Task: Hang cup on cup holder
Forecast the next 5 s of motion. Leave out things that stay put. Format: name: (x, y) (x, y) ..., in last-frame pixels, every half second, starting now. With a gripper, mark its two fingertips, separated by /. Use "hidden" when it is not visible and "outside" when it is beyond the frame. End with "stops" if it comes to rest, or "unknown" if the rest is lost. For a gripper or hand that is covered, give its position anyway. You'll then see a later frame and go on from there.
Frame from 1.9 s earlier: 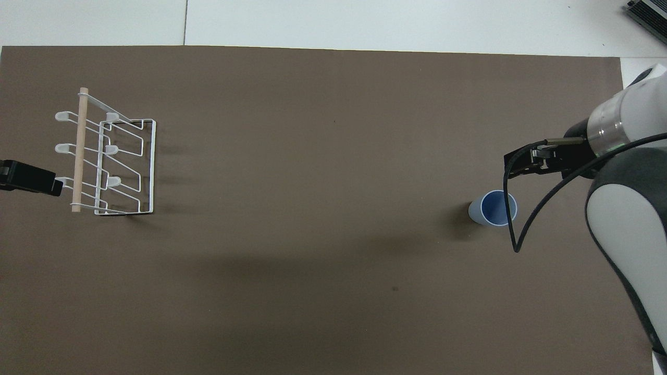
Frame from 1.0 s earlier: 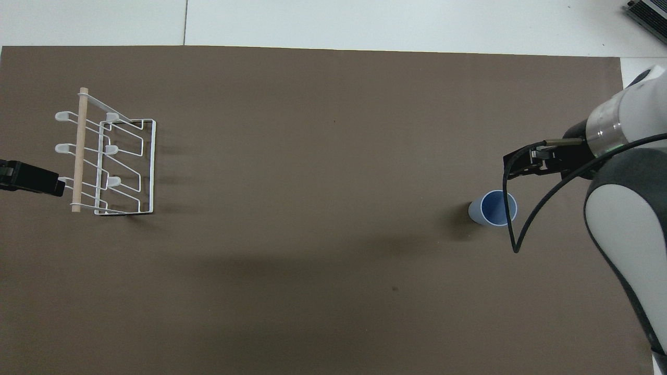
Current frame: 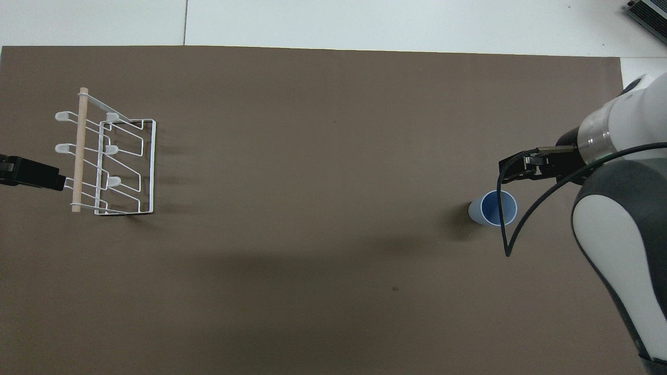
blue plastic cup: (493, 208) (493, 208) (493, 208) (493, 208) (493, 208) (493, 208) (493, 208) (491, 207) (490, 204) (498, 199) (524, 185)
robot's right gripper: (556, 178)/(504, 178) (543, 189)/(494, 189) (530, 192)/(484, 191) (515, 194)/(473, 194) (502, 198)/(462, 198) (493, 204)/(455, 205) (492, 204)/(456, 205) (476, 205)/(470, 205) (475, 205)/(473, 205) (482, 201)/(479, 201) (510, 181)/(507, 181)

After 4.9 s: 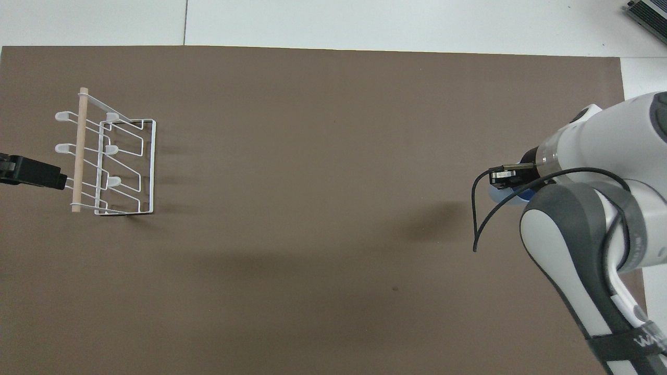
blue plastic cup: (516, 189) (539, 183) (530, 188) (478, 195) (403, 207) (350, 201) (314, 197) (308, 197) (308, 198) (306, 197) (289, 191)
robot's left gripper: (57, 180)/outside (62, 184)/(4, 173) (111, 195)/(68, 169) (175, 193)/(144, 150) (212, 199)/(192, 146) (256, 222)/(248, 166) (275, 228)/(268, 171) (292, 227)/(283, 168) (296, 219)/(289, 172) (296, 219)/(290, 173) (282, 214)/(276, 169)
robot's right gripper: (503, 184)/(500, 184) (526, 183)/(523, 183) (518, 189)/(515, 190) (470, 194)/(468, 194) (400, 199)/(397, 198) (353, 185)/(352, 182) (311, 177)/(309, 174) (311, 177)/(310, 173) (312, 178)/(310, 175) (313, 181)/(309, 171) (321, 193)/(306, 159)

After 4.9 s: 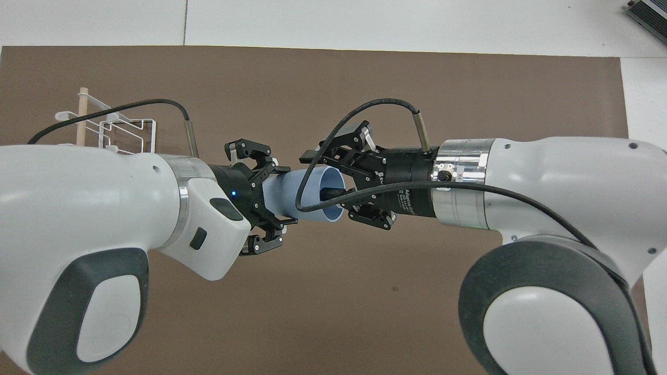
blue plastic cup: (302, 195) (252, 183) (190, 179) (128, 166) hidden hidden hidden hidden hidden hidden hidden
robot's left gripper: (289, 217)/(283, 171) (241, 205)/(234, 162) (178, 200)/(172, 159) (100, 183)/(90, 143) (77, 152)/(66, 113) (65, 146)/(56, 106) (68, 145)/(64, 107) (71, 137)/(66, 100) (75, 127)/(71, 90) stops
robot's right gripper: (321, 193)/(306, 159) (320, 192)/(306, 160) (355, 197)/(335, 191) (424, 184)/(401, 192) (501, 194)/(476, 200) (550, 196)/(522, 200) (558, 188)/(517, 193) (561, 175)/(509, 180) (542, 170)/(509, 174) (552, 168)/(504, 174) (552, 169)/(504, 175)

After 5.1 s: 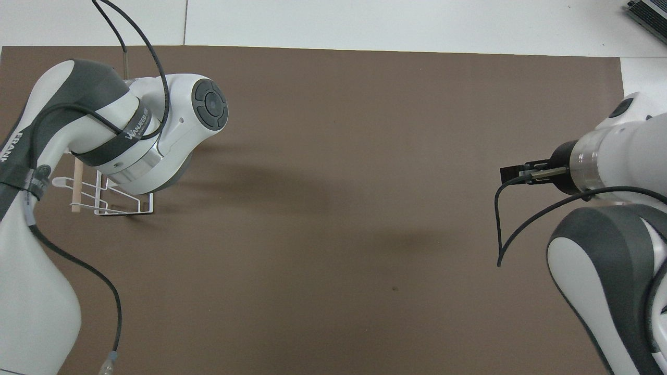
robot's left gripper: (77, 131)/(72, 90) (79, 134)/(72, 86) (83, 156)/(55, 110) (91, 189)/(47, 146) (91, 206)/(38, 178) (94, 194)/(35, 179) (87, 189)/(27, 176) (88, 190)/(27, 177) (83, 199)/(22, 186) (84, 198)/(24, 188) (61, 192)/(1, 186)

